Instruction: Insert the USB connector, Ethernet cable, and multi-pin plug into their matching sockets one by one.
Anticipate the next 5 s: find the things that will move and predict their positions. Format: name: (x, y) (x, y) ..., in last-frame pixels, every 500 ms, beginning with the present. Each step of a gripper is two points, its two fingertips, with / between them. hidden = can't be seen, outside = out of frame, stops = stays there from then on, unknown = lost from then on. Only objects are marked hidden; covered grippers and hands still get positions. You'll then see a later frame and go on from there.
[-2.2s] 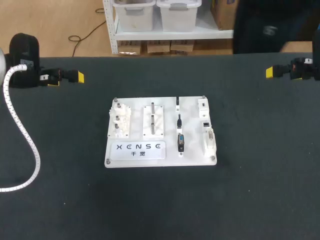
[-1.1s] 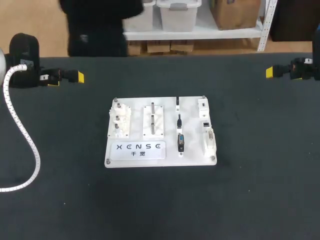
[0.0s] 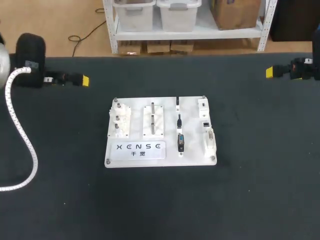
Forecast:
robot's left gripper: (63, 82)/(86, 83) (93, 93)/(109, 107) (109, 97)/(113, 119) (112, 97)/(107, 119) stops
robot's right gripper: (268, 75)/(290, 77) (268, 75)/(290, 77) (268, 75)/(290, 77) (268, 75)/(290, 77) (268, 75)/(290, 76) (268, 75)/(290, 76) (229, 75)/(253, 75) (186, 86)/(214, 86) (171, 94)/(201, 92) (166, 97)/(195, 96) (167, 97)/(196, 96)

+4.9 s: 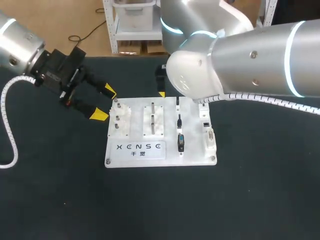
small black USB connector: (178, 101) (178, 101) (178, 101) (178, 101) (178, 97) (187, 91) (204, 95) (206, 98) (206, 99) stops
robot's right gripper: (167, 96)/(196, 96) (167, 97)/(196, 97) (165, 99)/(194, 99) (171, 101)/(189, 101) (178, 99)/(180, 99) (186, 87)/(189, 87) (206, 95)/(208, 95) (206, 97)/(208, 97) (205, 98)/(208, 98) (205, 98)/(207, 99) (206, 102)/(208, 102)

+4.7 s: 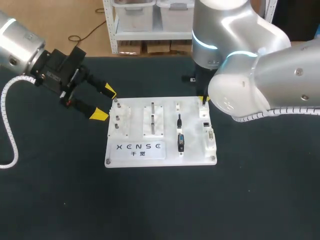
black Ethernet plug: (179, 121) (179, 121) (179, 121) (179, 121) (181, 121) (187, 117) (192, 114) (198, 112) (202, 115) (206, 117) (207, 120)
robot's right gripper: (204, 99)/(207, 99) (204, 100)/(207, 101) (183, 91)/(206, 91) (171, 117)/(201, 116) (174, 123)/(192, 123) (176, 124)/(186, 123) (181, 113)/(186, 113) (199, 113)/(204, 113) (206, 116)/(210, 116) (206, 119)/(210, 118) (207, 122)/(212, 122)

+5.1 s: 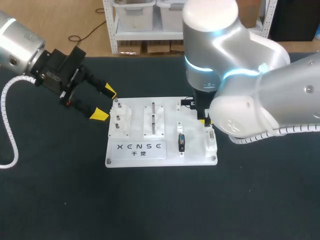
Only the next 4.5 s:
black multi-pin plug: (182, 143) (181, 143) (181, 143) (181, 143) (181, 142) (181, 140) (190, 126) (209, 125) (210, 128) (212, 130)
robot's right gripper: (207, 123)/(212, 123) (199, 113)/(216, 111) (179, 124)/(210, 121) (168, 140)/(200, 136) (173, 144)/(192, 143) (180, 141)/(185, 141) (187, 127)/(193, 127) (206, 126)/(212, 126) (211, 131)/(217, 130) (210, 131)/(216, 131)

